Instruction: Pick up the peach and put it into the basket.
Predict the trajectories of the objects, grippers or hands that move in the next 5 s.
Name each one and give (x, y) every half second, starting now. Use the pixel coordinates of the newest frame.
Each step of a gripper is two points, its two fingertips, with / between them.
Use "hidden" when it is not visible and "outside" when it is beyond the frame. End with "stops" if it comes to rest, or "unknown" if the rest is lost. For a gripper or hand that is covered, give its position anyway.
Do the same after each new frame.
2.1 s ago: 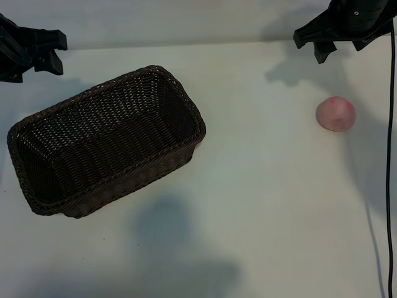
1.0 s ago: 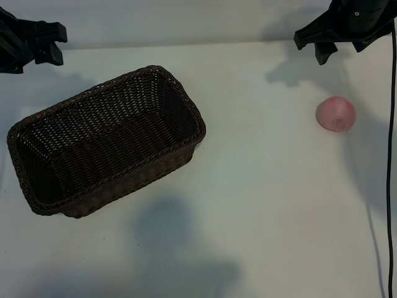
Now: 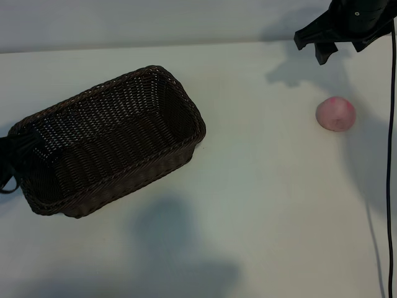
dark brown wicker basket: (106, 140) (107, 140) (109, 138) (116, 126) (137, 88) (177, 69) (195, 103) stops
robot's left gripper: outside/(27, 167) (25, 196)/(52, 180) (42, 184)/(47, 181) (47, 169)/(51, 166) (60, 118)/(64, 116) (115, 83)/(119, 81) (132, 115)/(135, 113) (131, 110)/(135, 109) (125, 111)/(145, 106) (112, 89)/(140, 82) (64, 67)/(95, 61)

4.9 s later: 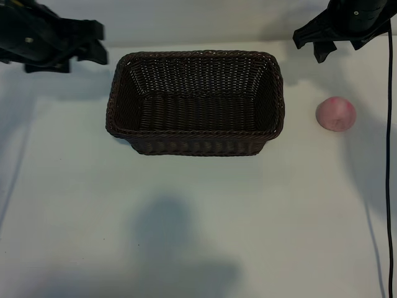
pink peach: (336, 114) (336, 114) (336, 114) (336, 114) (336, 114) (336, 114) (336, 114) (337, 113) (313, 104) (276, 89) (240, 77)
robot's left gripper: (73, 66)/(104, 59) (34, 80)/(67, 75) (41, 79)/(73, 71) (64, 86)/(93, 75) (67, 82)/(96, 70) (72, 83)/(101, 72) stops
robot's right gripper: (320, 57)/(351, 47) (318, 58)/(349, 47) (314, 59)/(345, 49) (313, 59)/(344, 49) (313, 61)/(344, 53) (314, 75)/(345, 69) (336, 107)/(365, 106) (332, 110)/(342, 110) (346, 86)/(348, 86) (341, 53)/(343, 53) (232, 67)/(234, 66)

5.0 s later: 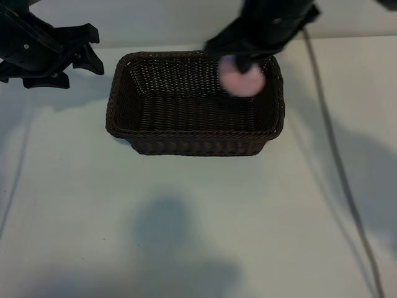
pink peach: (241, 75) (226, 99) (216, 115) (214, 119) stops
robot's right gripper: (238, 67)/(240, 66) (212, 83)/(214, 82) (211, 113)/(216, 110) (199, 96)/(226, 82) (214, 47)/(241, 37) (296, 18)/(325, 12) (309, 50)/(337, 43) (310, 49)/(338, 42) (311, 49)/(339, 42) (310, 57)/(338, 49) (310, 58)/(338, 50)

